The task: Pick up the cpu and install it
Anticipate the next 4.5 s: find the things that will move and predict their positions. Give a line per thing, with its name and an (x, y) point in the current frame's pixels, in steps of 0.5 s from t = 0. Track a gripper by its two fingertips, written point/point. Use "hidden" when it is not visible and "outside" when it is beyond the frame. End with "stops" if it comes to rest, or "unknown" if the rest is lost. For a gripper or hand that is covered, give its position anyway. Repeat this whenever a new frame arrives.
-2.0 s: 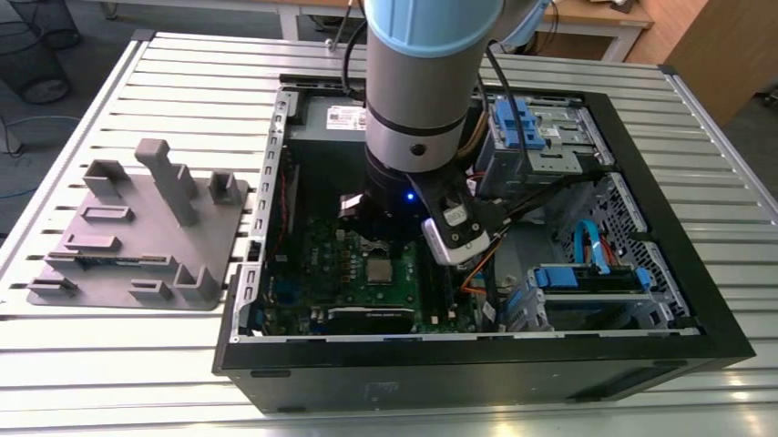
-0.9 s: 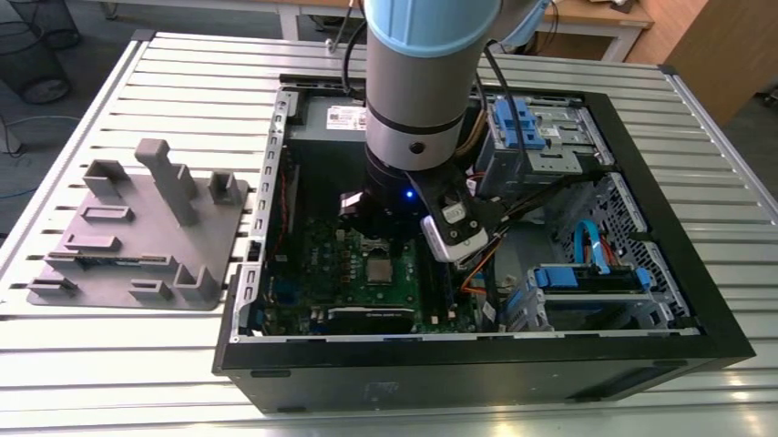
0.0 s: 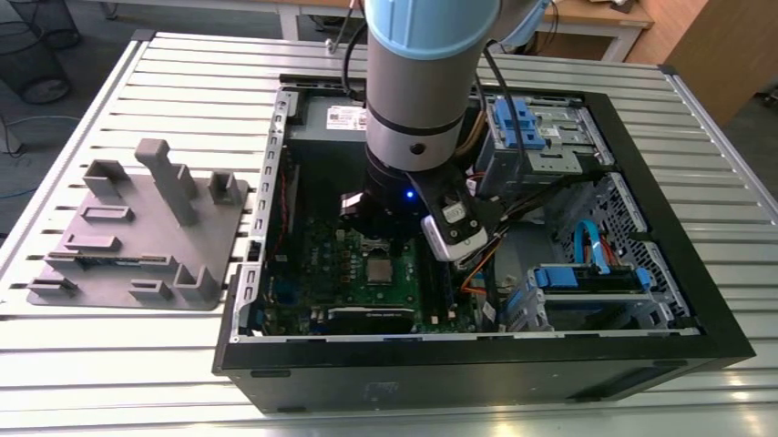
gripper: (401, 256)/(400, 256) (400, 256)/(400, 256) (400, 256)/(400, 256) (401, 256)/(401, 256) (402, 254)/(402, 254) (405, 252)/(405, 252) (410, 250)/(410, 251) (416, 248)/(415, 249) (419, 245)/(419, 246) (423, 242)/(422, 242)

